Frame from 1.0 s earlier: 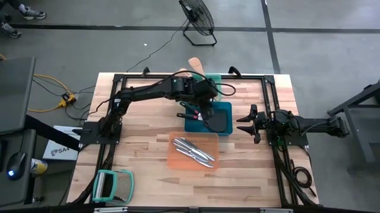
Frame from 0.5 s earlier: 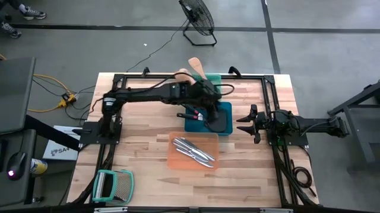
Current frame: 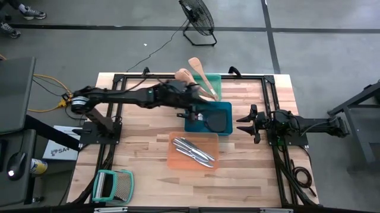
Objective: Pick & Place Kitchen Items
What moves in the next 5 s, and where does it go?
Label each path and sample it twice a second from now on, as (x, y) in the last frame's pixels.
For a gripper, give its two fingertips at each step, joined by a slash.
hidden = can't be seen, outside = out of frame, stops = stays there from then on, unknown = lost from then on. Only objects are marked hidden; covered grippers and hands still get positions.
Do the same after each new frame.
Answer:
robot's left gripper: (210, 102)/(210, 107) (185, 104)/(184, 109) (168, 110)/(167, 116) (156, 112)/(155, 117) (150, 108)/(149, 113) (147, 112)/(147, 116) (149, 117)/(149, 122) (151, 120)/(150, 125) stops

